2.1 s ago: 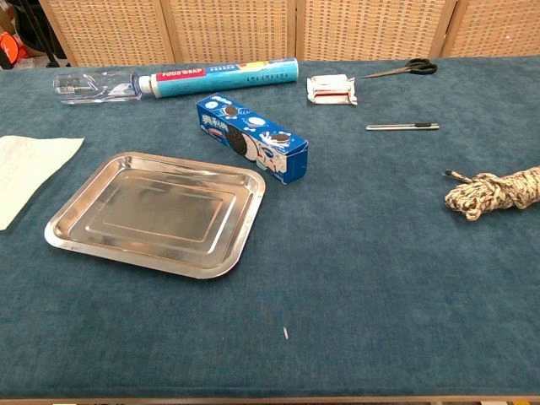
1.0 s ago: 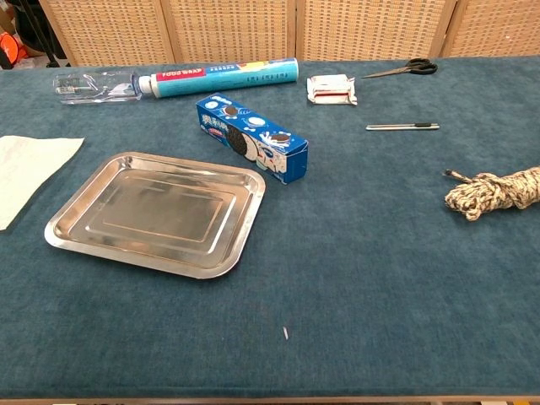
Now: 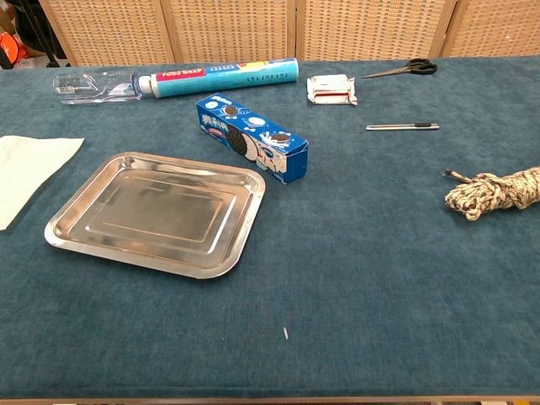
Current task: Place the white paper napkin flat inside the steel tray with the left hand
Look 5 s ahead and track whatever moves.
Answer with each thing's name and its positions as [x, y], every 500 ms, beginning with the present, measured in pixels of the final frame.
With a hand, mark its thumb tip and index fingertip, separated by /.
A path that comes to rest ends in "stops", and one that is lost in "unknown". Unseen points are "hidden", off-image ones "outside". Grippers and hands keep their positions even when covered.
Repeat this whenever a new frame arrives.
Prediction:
white paper napkin: [15, 172] [15, 172] [15, 172] [15, 172] [15, 172] [15, 172] [15, 172] [16, 171] [21, 169] [27, 172] [25, 153]
left robot hand: outside outside outside outside [0, 216]/[6, 188] [0, 220]/[17, 193] [0, 221]/[21, 195] [0, 220]/[21, 198] [1, 210]/[17, 206] [1, 189]/[4, 194] [0, 154]/[0, 158]

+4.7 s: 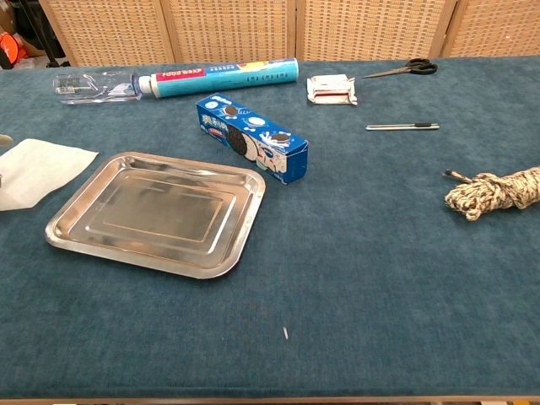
white paper napkin: [31, 174] [20, 138] [67, 115] [136, 150] [149, 201] [145, 220] [151, 222] [157, 220] [167, 218] [176, 219] [176, 219]
left robot hand: [0, 181]/[0, 187] [0, 135]/[0, 139] [27, 91]/[30, 94] [75, 89]/[79, 90] [72, 135]/[78, 140] [62, 168]/[69, 175] [71, 180]/[77, 188] [82, 183]/[87, 191] [92, 196]/[98, 203] [99, 209]/[105, 216] [94, 234]/[109, 213]

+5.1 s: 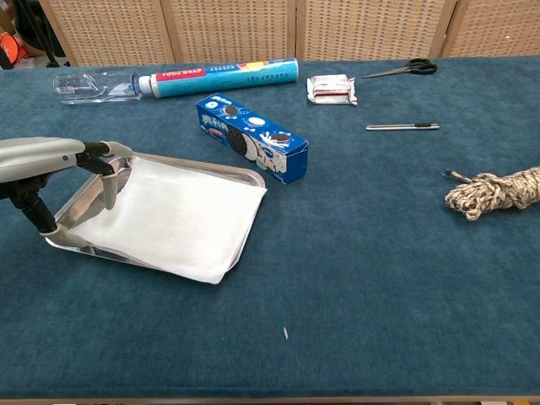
white paper napkin: [175, 219] [174, 219] [174, 219] [174, 219] [174, 219] [174, 219] [166, 219] [163, 215] stops
left robot hand: [90, 244]/[110, 208] [89, 237]/[113, 200] [121, 189]/[136, 153] [157, 199]/[168, 189] [176, 201]/[185, 204] [185, 235]/[186, 233] [180, 244]/[176, 239] [177, 240]/[170, 234] [181, 245]/[172, 233] [189, 242]/[179, 224] [195, 217]/[187, 199]

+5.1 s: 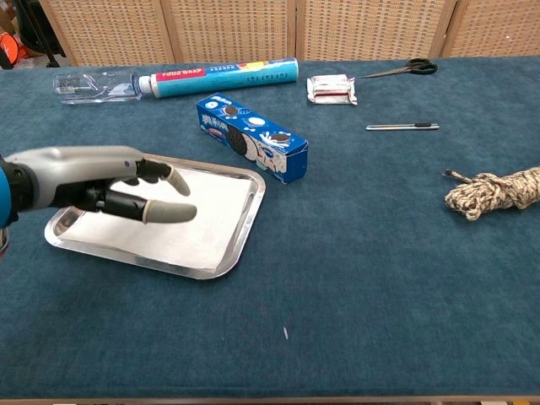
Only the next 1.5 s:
left robot hand: [196, 212]/[188, 194] [185, 119]/[183, 109] [63, 105]/[73, 56] outside

